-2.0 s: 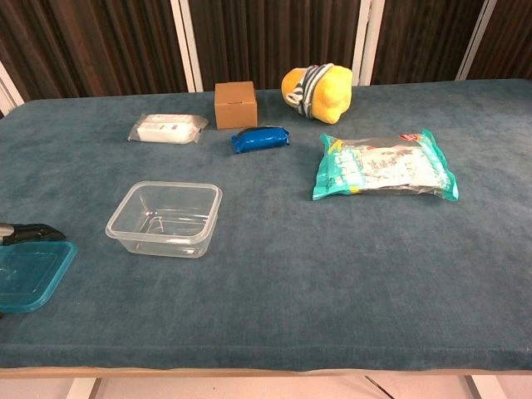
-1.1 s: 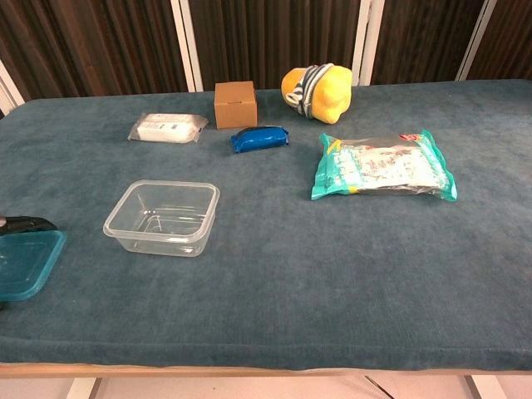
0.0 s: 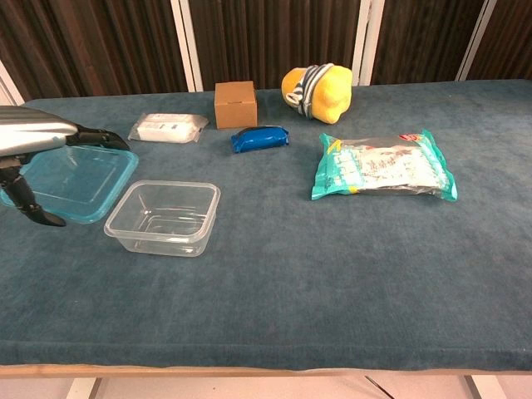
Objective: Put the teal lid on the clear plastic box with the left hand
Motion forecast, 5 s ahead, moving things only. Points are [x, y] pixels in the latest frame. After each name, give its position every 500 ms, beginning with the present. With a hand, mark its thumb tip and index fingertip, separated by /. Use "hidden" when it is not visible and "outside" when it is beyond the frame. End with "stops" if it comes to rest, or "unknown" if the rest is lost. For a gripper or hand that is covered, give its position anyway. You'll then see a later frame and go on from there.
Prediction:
teal plastic lid: [70, 182] [158, 197] [161, 193] [161, 203] [155, 205] [149, 207] [145, 206] [150, 199] [151, 195] [153, 201] [153, 201]
clear plastic box: [163, 218] [163, 218] [163, 218] [163, 218] [159, 216] [153, 218] [151, 217] [155, 212] stops
silver and black robot hand: [65, 224]/[130, 150] [154, 238]/[212, 167] [163, 229]/[209, 163] [162, 240]/[209, 175] [156, 243]/[204, 178] [150, 245]/[197, 178] [144, 245]/[192, 178] [150, 236]/[195, 169] [153, 233]/[194, 165] [150, 235]/[194, 164] [136, 222]/[182, 162]

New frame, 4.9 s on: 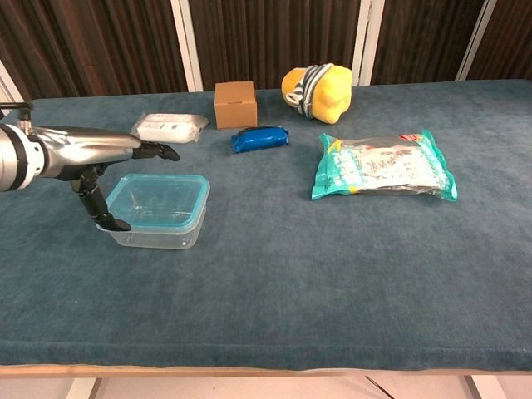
silver and black robot hand: [130, 229]/[179, 160] [160, 197]/[195, 170] [168, 195]/[196, 185] [166, 199]/[192, 191] [170, 200]/[195, 191] [167, 195]/[195, 181] [139, 225]/[168, 212] [144, 232]/[171, 220] [142, 208]/[170, 197] [114, 190]/[138, 185] [121, 187]/[143, 185]

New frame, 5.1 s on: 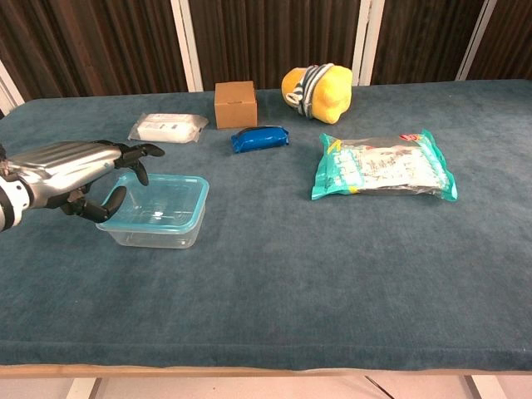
silver and black robot hand: [124, 187]/[146, 185] [126, 189]/[148, 184] [126, 194]/[148, 187] [127, 193]/[149, 189] [99, 181]/[129, 176] [83, 205]/[115, 200] [95, 217]/[124, 211] [102, 224]/[129, 219] [106, 226]/[130, 222] [99, 212]/[129, 197] [87, 189]/[127, 156]

